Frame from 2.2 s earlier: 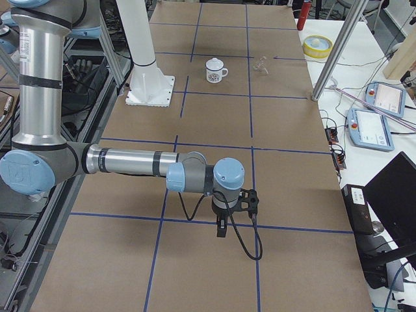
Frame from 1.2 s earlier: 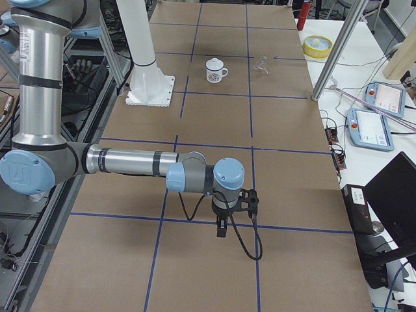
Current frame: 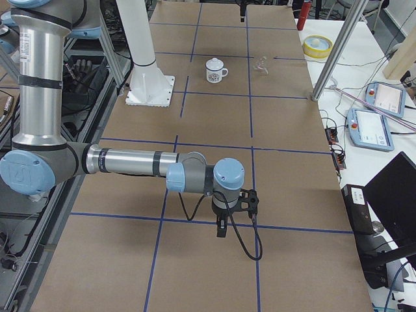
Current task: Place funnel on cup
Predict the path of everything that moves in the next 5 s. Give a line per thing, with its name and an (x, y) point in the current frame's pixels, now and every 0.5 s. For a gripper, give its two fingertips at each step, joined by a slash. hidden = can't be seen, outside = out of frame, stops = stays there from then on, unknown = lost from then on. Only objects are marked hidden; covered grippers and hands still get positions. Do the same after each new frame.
white cup lid: (214, 63) (214, 63) (214, 63) (214, 63) (214, 63) (214, 63) (215, 62) (218, 57) (220, 52) (222, 54) (223, 58)
robot's left gripper: (240, 24)/(239, 30) (225, 42)/(226, 49) (214, 52)/(216, 60) (212, 56)/(214, 64) (213, 58)/(214, 65) (213, 59)/(214, 65) (213, 60)/(213, 63) (217, 48)/(218, 51) (218, 45)/(218, 48) (222, 53)/(222, 56) (223, 56)/(223, 59)

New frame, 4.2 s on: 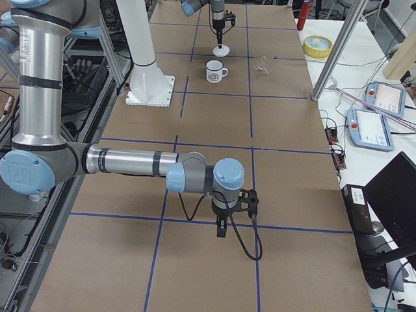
white cup lid: (221, 51) (222, 55) (223, 59) stops
clear funnel: (261, 65) (261, 65) (261, 65) (261, 65) (261, 65) (261, 65) (261, 65) (262, 66) (262, 63) (260, 52) (241, 48)
robot's left gripper: (219, 47)/(219, 50) (222, 55)/(223, 58) (223, 55)/(223, 59) (228, 47)/(229, 54) (238, 50)/(243, 56) (249, 59)/(259, 60) (260, 60)/(270, 59) (263, 62)/(271, 60) (267, 61)/(268, 61) (268, 48)/(268, 48) (253, 33)/(253, 32)

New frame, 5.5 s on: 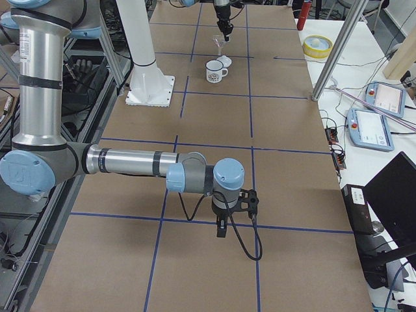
clear funnel: (220, 43) (215, 49) (213, 53) (212, 56) (212, 59) stops
robot's left gripper: (226, 43)/(227, 43) (221, 53)/(222, 54) (221, 60)/(221, 61) (217, 63)/(218, 64) (213, 60)/(219, 68) (217, 53)/(221, 60) (234, 39)/(235, 46) (246, 22)/(246, 30) (247, 4)/(245, 11) outside/(234, 2) outside/(230, 4)

